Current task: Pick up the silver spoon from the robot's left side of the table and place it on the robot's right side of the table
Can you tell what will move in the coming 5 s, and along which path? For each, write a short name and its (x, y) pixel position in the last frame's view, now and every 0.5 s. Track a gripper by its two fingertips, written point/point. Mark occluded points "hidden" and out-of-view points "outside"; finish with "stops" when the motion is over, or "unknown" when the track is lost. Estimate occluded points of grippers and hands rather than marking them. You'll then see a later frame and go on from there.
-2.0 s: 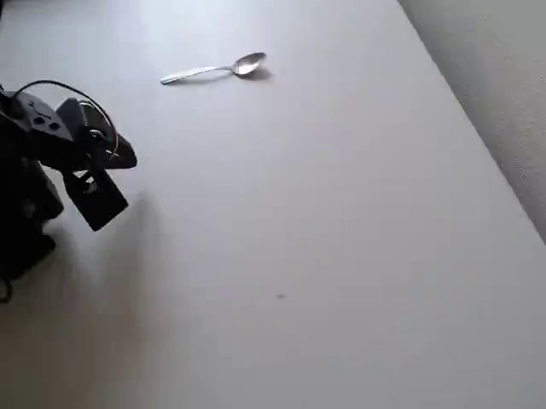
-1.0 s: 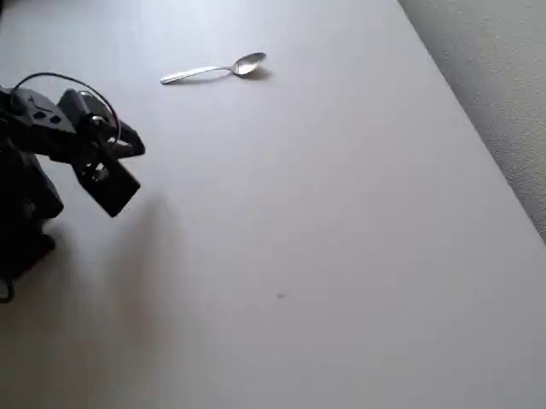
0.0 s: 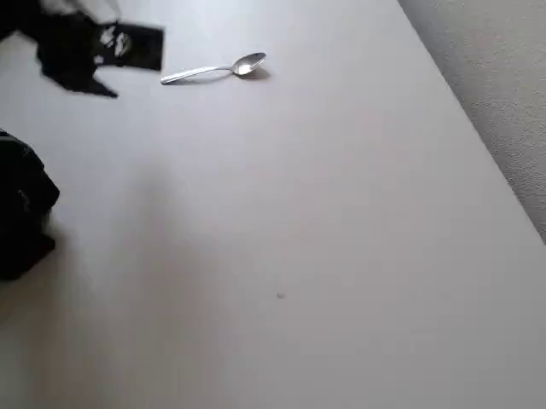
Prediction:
silver spoon: (215, 69) (215, 69) (215, 70) (215, 74) (217, 77) (221, 70) (231, 57) (265, 20) (273, 148) (253, 307) (261, 300)
black robot gripper: (116, 96)/(125, 66) (165, 91)/(168, 63) (207, 85)/(205, 62) (214, 82)/(212, 68) (215, 87)/(214, 74) (218, 77)/(218, 67) (226, 63)/(228, 54) (255, 26)/(258, 18) (269, 153)/(273, 146) (249, 310)/(255, 304) (253, 303)/(256, 296)

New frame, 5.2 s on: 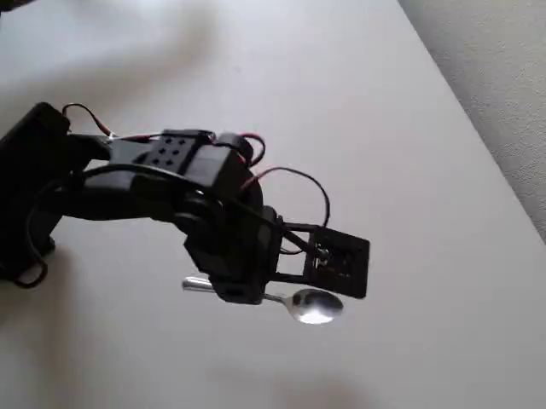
silver spoon: (264, 297) (251, 291) (243, 288) (242, 289) (247, 281) (254, 269) stops
black robot gripper: (255, 301)/(257, 292) (248, 296)/(249, 287) (242, 294)/(243, 284) (240, 296)/(241, 282) (249, 257)/(254, 238) (231, 129)/(237, 119) (183, 154)/(188, 149) (148, 201)/(151, 195) stops

